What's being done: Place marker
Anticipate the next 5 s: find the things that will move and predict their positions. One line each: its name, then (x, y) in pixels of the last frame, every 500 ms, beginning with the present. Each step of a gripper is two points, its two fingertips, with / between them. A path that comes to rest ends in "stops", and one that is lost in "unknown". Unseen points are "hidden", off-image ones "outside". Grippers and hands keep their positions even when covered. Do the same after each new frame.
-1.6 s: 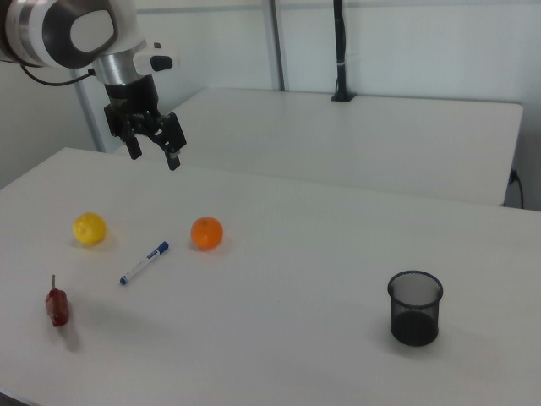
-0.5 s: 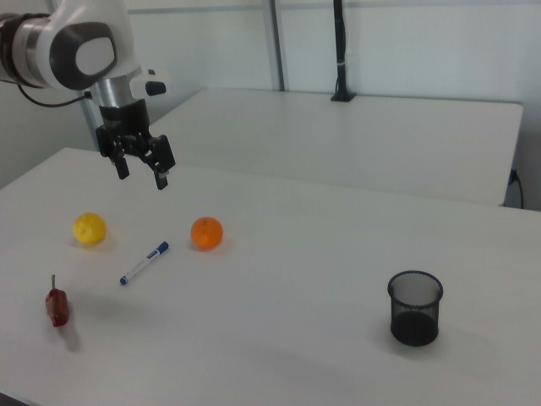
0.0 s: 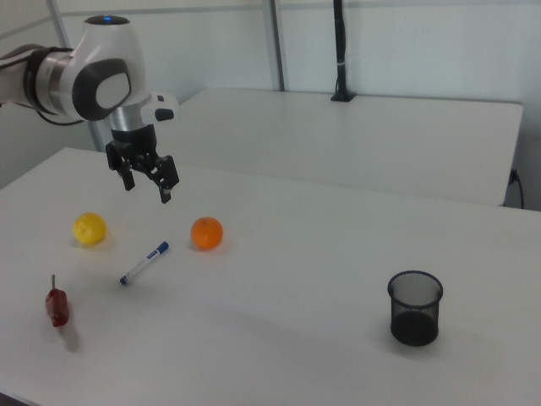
blue and white marker: (145, 263) (145, 263) (145, 263) (145, 263) (145, 263) (145, 263) (146, 260) (150, 237) (146, 210) (142, 183) (179, 172)
gripper: (166, 201)/(133, 190) (159, 224)/(128, 214) (161, 238)/(133, 227) (163, 251)/(136, 242) (163, 258)/(139, 250) (155, 262)/(144, 259) (153, 260)/(148, 258) (159, 236)/(154, 234) (158, 205)/(153, 203) (152, 180)/(146, 178) (163, 171)/(156, 169)

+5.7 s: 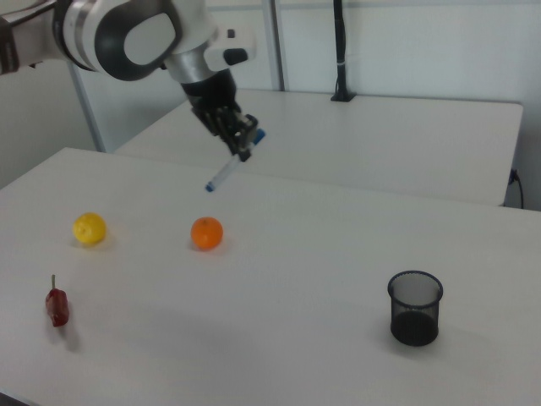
blue and white marker: (236, 160) (318, 178) (397, 197) (414, 226) (428, 255) (419, 274) (410, 293) (415, 299) (422, 300) stops
gripper: (250, 158)/(244, 156) (348, 160)/(342, 157) (409, 194)/(403, 190) (437, 234)/(431, 230) (440, 251)/(433, 247) (437, 263)/(429, 258) (444, 268)/(417, 252) (445, 265)/(410, 244) (408, 250)/(373, 227) (310, 197)/(281, 173) (216, 157)/(188, 138)

